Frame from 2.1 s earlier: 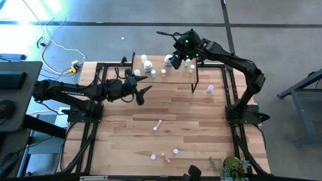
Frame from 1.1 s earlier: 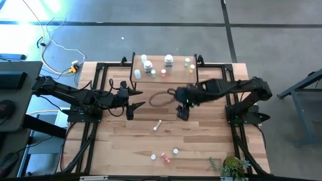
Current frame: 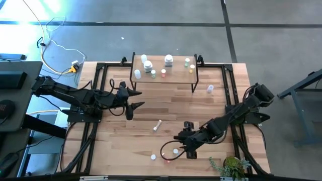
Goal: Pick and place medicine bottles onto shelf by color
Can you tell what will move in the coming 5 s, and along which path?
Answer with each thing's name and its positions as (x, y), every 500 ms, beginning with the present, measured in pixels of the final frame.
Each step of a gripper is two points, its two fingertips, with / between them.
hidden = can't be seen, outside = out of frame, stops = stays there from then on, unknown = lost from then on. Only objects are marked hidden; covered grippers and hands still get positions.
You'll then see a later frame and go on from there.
teal bottle with white cap: (176, 151) (176, 151) (176, 151) (176, 151) (176, 151) (176, 151) (175, 146) (174, 114) (180, 87) (186, 62) (182, 68)
robot's right gripper: (180, 147)/(179, 139) (176, 151)/(175, 143) (177, 155)/(174, 147) (175, 157)/(173, 148) (175, 156)/(173, 148) (174, 154)/(173, 149) (172, 150)/(172, 146) (170, 115)/(171, 112) (181, 74)/(184, 71) (185, 62)/(187, 59) (178, 70)/(180, 67)

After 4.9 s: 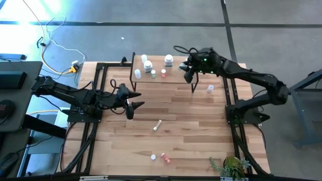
teal bottle with white cap: (183, 66) (179, 75) stops
robot's left gripper: (142, 95)/(145, 102) (142, 95)/(145, 102) (142, 95)/(145, 102) (142, 95)/(145, 103) (142, 97)/(145, 105) (148, 107)/(152, 114) (154, 116)/(157, 123) (155, 120)/(159, 127) (155, 121)/(159, 128) (154, 122)/(156, 127) (154, 125)/(154, 127)
robot's right gripper: (180, 67)/(182, 64) (177, 76)/(178, 73) (178, 76)/(179, 73) (178, 77)/(180, 73) (178, 72)/(181, 67) (179, 65)/(182, 60) (180, 64)/(183, 59) (180, 65)/(184, 60) (180, 65)/(184, 60) (181, 66)/(184, 60) (181, 69)/(184, 63)

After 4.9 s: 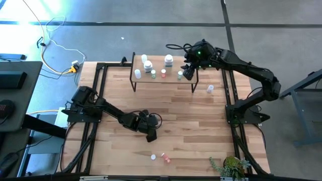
slim white tube: (157, 125) hidden (156, 113) (158, 110) (159, 110) (160, 112) stops
robot's left gripper: (154, 125)/(155, 127) (152, 121)/(153, 124) (154, 113)/(154, 115) (156, 107)/(156, 109) (158, 113)/(157, 115) (160, 113)/(159, 114) (160, 111)/(159, 112) (160, 111)/(159, 112) (160, 110)/(159, 113) (159, 107)/(159, 114) (159, 106)/(160, 114)
robot's right gripper: (181, 67)/(184, 62) (182, 76)/(184, 71) (179, 92)/(180, 87) (173, 104)/(174, 101) (166, 111)/(167, 109) (161, 116)/(163, 114) stops

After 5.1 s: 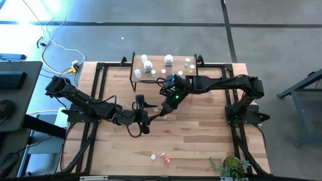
slim white tube: (160, 113) (161, 112) (162, 106) (159, 91) (159, 71) (158, 74) (160, 73) (162, 71) stops
robot's left gripper: (158, 106)/(160, 114) (155, 103)/(157, 111) (151, 100)/(153, 108) (151, 87)/(152, 94) (145, 65)/(147, 71) (149, 66)/(152, 69) (151, 57)/(154, 60) (153, 45)/(154, 49) (140, 38)/(143, 43) (142, 44)/(146, 49) (155, 61)/(157, 67)
robot's right gripper: (160, 116)/(161, 116) (161, 114)/(162, 114) (162, 109)/(162, 108) (160, 94)/(160, 93) (159, 75)/(159, 73) (158, 77)/(158, 75) (162, 76)/(162, 75) (163, 75)/(163, 73) stops

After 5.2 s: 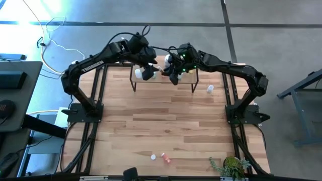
slim white tube: (161, 70) (160, 71) (159, 72) (159, 72) (159, 72) (159, 72) (159, 72) (159, 71) (158, 71) (155, 69) (145, 62)
robot's left gripper: (157, 64)/(158, 70) (158, 67)/(159, 73) (158, 70)/(158, 75) (158, 71)/(158, 74) (158, 73)/(158, 75) (159, 71)/(159, 75) (159, 70)/(159, 75) (159, 70)/(159, 73) (159, 70)/(159, 72) (155, 68)/(155, 71) (146, 60)/(146, 62)

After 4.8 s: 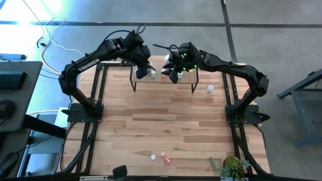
slim white tube: (151, 66) (136, 55) (132, 53) hidden hidden hidden hidden hidden (139, 65) hidden (139, 65)
robot's left gripper: (151, 65)/(151, 67) (136, 54)/(137, 56) (133, 57)/(134, 59) (136, 61)/(137, 63) (138, 63)/(139, 64) (138, 63)/(139, 65) (138, 63)/(140, 66) (139, 59)/(141, 63) (139, 52)/(142, 57) (144, 68)/(146, 73) (144, 84)/(146, 89)
robot's right gripper: (161, 73)/(163, 68) (161, 72)/(163, 67) (161, 72)/(163, 67) (161, 72)/(163, 67) (161, 72)/(163, 67) (161, 72)/(163, 67) (161, 72)/(163, 67) (161, 72)/(163, 67) (162, 73)/(163, 68) (162, 79)/(164, 74) (161, 92)/(162, 87)

